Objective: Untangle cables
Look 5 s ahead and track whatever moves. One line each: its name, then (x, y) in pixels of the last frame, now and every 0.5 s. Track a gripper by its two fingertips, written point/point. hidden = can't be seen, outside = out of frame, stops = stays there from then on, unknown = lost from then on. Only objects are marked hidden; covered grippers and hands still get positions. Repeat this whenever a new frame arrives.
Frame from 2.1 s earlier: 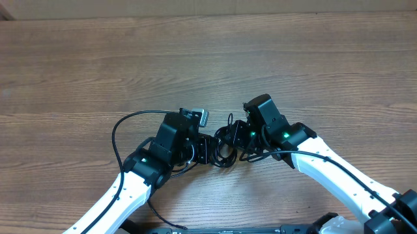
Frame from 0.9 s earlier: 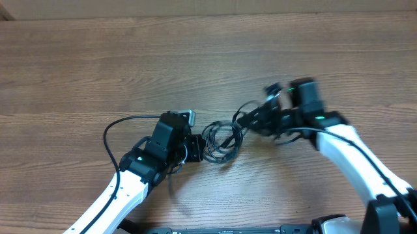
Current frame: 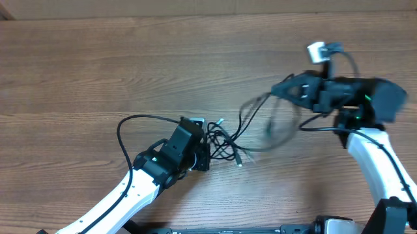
black cable with silver plugs: (228, 138) (212, 132) (204, 107) (196, 82) (190, 91) (181, 103) (207, 124) (214, 124) (214, 117) (218, 117) (222, 117)
black USB cable: (251, 130) (229, 143) (220, 118) (210, 93) (201, 106) (194, 116) (204, 120) (207, 118) (207, 114) (201, 111) (195, 109)
thin black cable: (254, 129) (251, 146) (236, 124) (221, 102) (208, 113) (200, 122) (209, 125) (212, 122) (212, 118) (209, 116) (207, 115)
robot's left gripper: (203, 152)/(203, 152) (190, 142)/(190, 142) (190, 112)/(190, 112) (174, 81)/(175, 81) (185, 87)/(185, 87) (152, 88)/(152, 88) (192, 115)/(192, 115) (213, 115)/(213, 115) (166, 97)/(166, 98) (142, 117)/(149, 103) (186, 128)/(203, 121)
robot's right gripper: (279, 85)/(279, 85) (329, 70)/(325, 71) (316, 71)/(309, 76) (237, 91)/(237, 95) (189, 132)/(189, 132) (237, 161)/(238, 161) (227, 131)/(249, 138) (220, 130)/(226, 131) (253, 128)/(254, 129) (261, 115)/(282, 128) (273, 126)/(299, 140)

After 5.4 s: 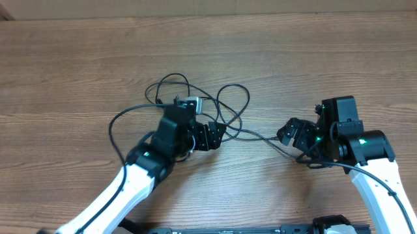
black cable with silver plugs: (225, 117) (223, 115) (220, 113) (220, 114) (220, 114) (220, 114) (219, 111) (221, 103) (219, 94) (196, 89) (169, 82)
black USB cable: (190, 107) (192, 108) (194, 109) (194, 109) (194, 109) (194, 109) (193, 110) (191, 113) (192, 116) stops
robot's left gripper: (203, 126)/(224, 126) (218, 102)/(231, 107) (225, 118)/(240, 127) (225, 116)/(237, 123) (224, 119)/(233, 121) (229, 118)/(233, 118) (227, 121)/(227, 121) (224, 63)/(224, 63) (204, 60)/(204, 60) (139, 80)/(140, 80) (109, 78)/(109, 78)
robot's right gripper: (280, 135)/(309, 150) (281, 135)/(310, 150) (281, 135)/(310, 150) (281, 135)/(310, 150) (281, 135)/(310, 150) (281, 135)/(310, 150) (281, 135)/(310, 149) (281, 134)/(309, 149) (281, 134)/(309, 149) (278, 125)/(305, 139) (219, 130)/(241, 118)

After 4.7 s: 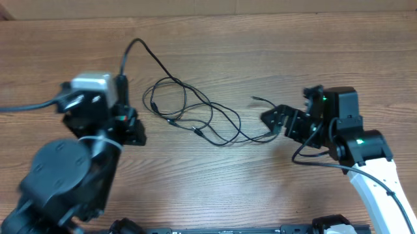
black cable with silver plugs: (184, 88) (160, 78) (147, 73) (167, 66) (202, 107) (207, 126) (191, 136) (199, 143) (202, 150) (200, 152) (206, 173)
thin black cable: (199, 116) (198, 118) (198, 120) (197, 120) (198, 125) stops
robot's left gripper: (124, 78)/(124, 78) (106, 80)/(106, 80) (77, 105)/(78, 105) (100, 108)/(100, 108) (156, 119)/(156, 119) (172, 122)/(173, 122) (154, 113)/(155, 113) (171, 110)/(171, 110) (175, 109)/(176, 109) (175, 111)/(176, 110) (176, 115)/(179, 110)
robot's right gripper: (261, 118)/(285, 126) (198, 125)/(221, 110) (216, 101)/(216, 101) (230, 85)/(230, 85) (233, 67)/(233, 67) (230, 114)/(230, 114) (198, 137)/(198, 137) (188, 139)/(191, 137) (189, 140)/(193, 138) (183, 148)/(186, 146) (194, 141)/(194, 141)

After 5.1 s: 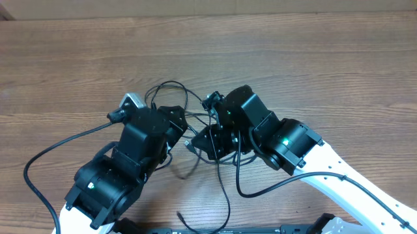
black cable with silver plugs: (207, 175) (210, 182) (212, 189) (221, 179) (241, 133) (333, 100) (391, 102) (405, 112) (392, 116) (379, 121) (378, 121)
robot's left gripper: (173, 120)/(181, 108) (160, 141)/(183, 113) (163, 142)/(186, 114) (162, 142)/(186, 115) (157, 151)/(181, 124) stops
robot's right gripper: (196, 143)/(196, 143) (228, 154)/(228, 154) (221, 156)/(230, 155) (228, 161)/(228, 161) (235, 112)/(235, 112) (337, 86)/(337, 86) outside outside outside outside outside

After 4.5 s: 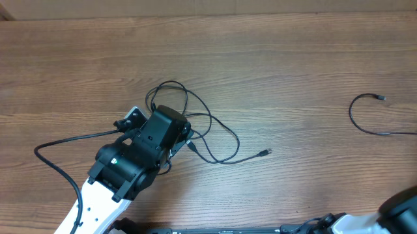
robot's left gripper: (157, 151)/(181, 124) (157, 151)/(181, 124) (157, 151)/(181, 124) (157, 151)/(181, 124) (157, 151)/(181, 124) (157, 151)/(181, 124) (157, 151)/(181, 124) (157, 151)/(181, 124) (157, 146)/(181, 119) (160, 100)/(196, 91) (156, 94)/(187, 93)
robot's right gripper: outside outside (334, 99)/(348, 118) (275, 122)/(294, 129) (271, 137)/(290, 151) (273, 126)/(290, 140) (259, 128)/(278, 137) (234, 122)/(255, 134) (237, 127)/(258, 143) stops

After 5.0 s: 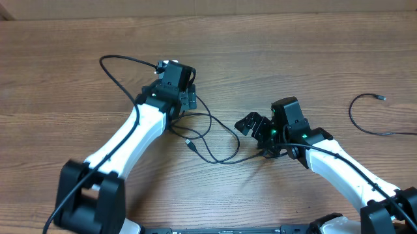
black USB cable: (192, 121) (192, 121) (195, 115) (188, 104) (186, 104) (210, 106) (216, 122) (199, 109) (196, 107) (198, 105) (206, 107)
thin black cable: (198, 125) (198, 125) (204, 127) (207, 126) (205, 123) (206, 117) (214, 116) stops
robot's left gripper: (156, 94)/(187, 93) (187, 110)/(187, 110) (174, 49)/(174, 49) (153, 63)/(154, 63) (147, 71)/(147, 71) (203, 90)/(204, 90) (211, 100)/(211, 100) (165, 49)/(165, 49) (178, 51)/(178, 51) (184, 55)/(184, 55) (178, 80)/(179, 80)
robot's right gripper: (238, 127)/(259, 143) (238, 127)/(258, 143) (238, 127)/(258, 143) (234, 127)/(254, 141) (227, 142)/(244, 143) (249, 128)/(274, 116) (233, 136)/(256, 118) (241, 153)/(263, 132) (217, 158)/(230, 135) (204, 172)/(213, 153) (216, 139)/(216, 139)

